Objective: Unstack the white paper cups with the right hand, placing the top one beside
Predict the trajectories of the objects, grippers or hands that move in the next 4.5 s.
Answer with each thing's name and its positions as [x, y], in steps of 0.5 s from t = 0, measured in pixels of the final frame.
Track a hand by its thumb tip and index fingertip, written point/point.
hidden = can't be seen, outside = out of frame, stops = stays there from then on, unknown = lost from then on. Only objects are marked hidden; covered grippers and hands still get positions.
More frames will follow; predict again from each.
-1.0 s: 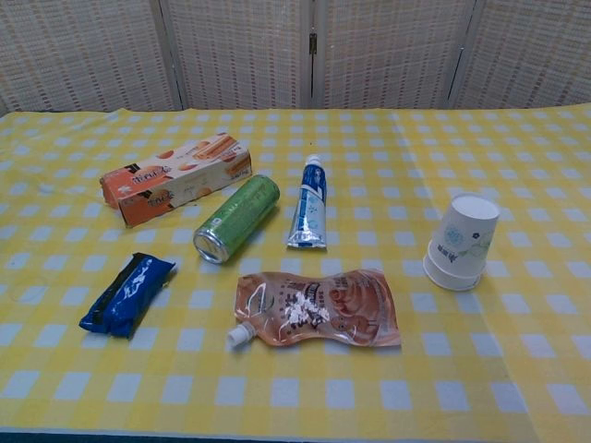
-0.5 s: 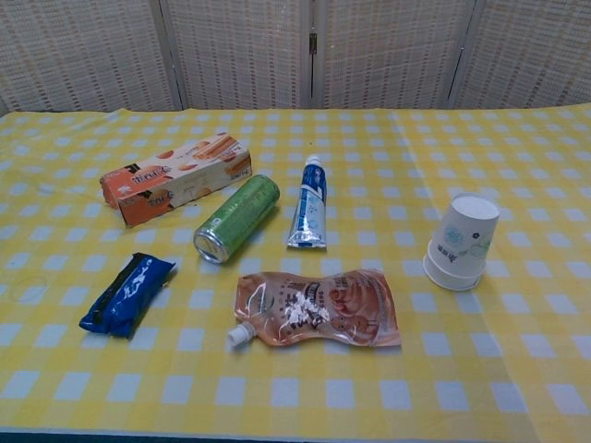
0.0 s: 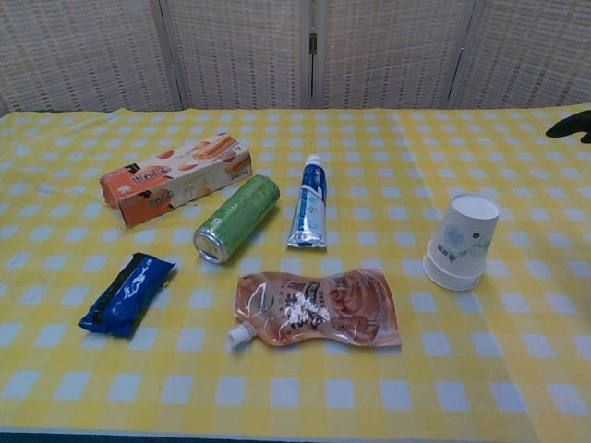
white paper cup with blue flower print: [464, 236] [464, 236] [464, 236] [462, 235] [463, 231] [498, 176] [553, 183] [548, 231] [538, 245] [531, 248]
right robot hand: [589, 201]/[547, 134] [505, 226]/[450, 174] [494, 225]/[446, 186] [488, 223]/[445, 195] [486, 218]/[447, 196] [529, 162]/[484, 136] [581, 172]/[546, 145] [578, 221]/[537, 194] [570, 233]/[530, 202] [573, 225]/[530, 181]

